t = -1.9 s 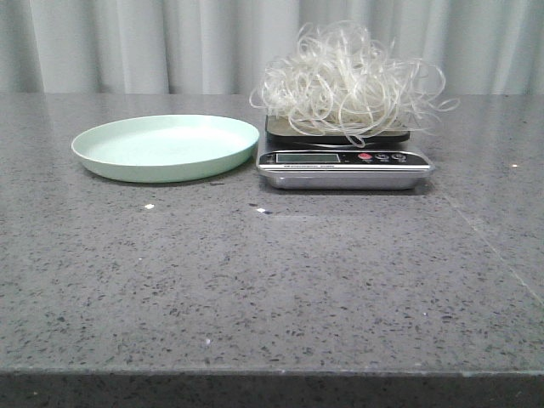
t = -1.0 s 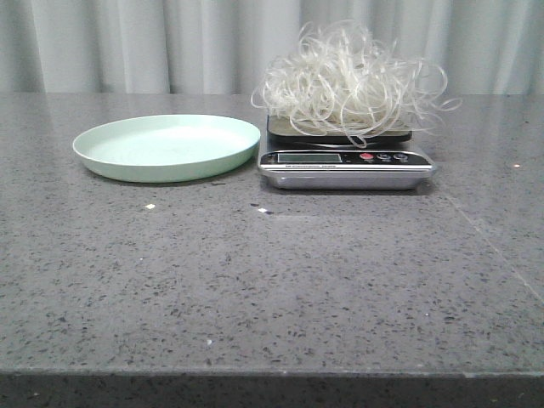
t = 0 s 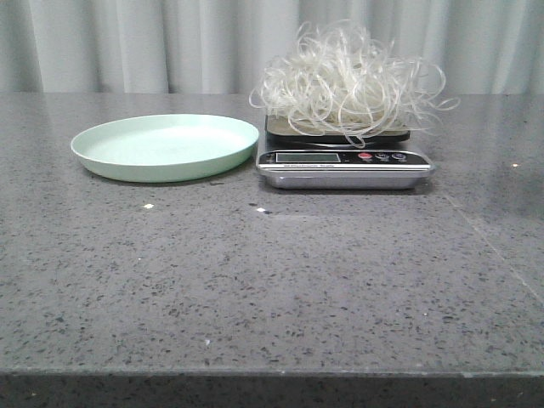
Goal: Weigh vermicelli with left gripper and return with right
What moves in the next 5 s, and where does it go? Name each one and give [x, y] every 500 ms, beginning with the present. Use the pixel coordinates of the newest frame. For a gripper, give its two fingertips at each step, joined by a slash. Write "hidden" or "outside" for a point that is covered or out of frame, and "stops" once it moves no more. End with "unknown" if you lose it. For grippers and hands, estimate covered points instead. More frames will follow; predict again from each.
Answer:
white vermicelli bundle: [346, 84] [344, 87] [343, 89] [287, 55] [197, 51] [182, 117] stops
right gripper: outside outside outside [328, 87]/[363, 72] outside [159, 36]/[226, 36] outside outside outside outside outside

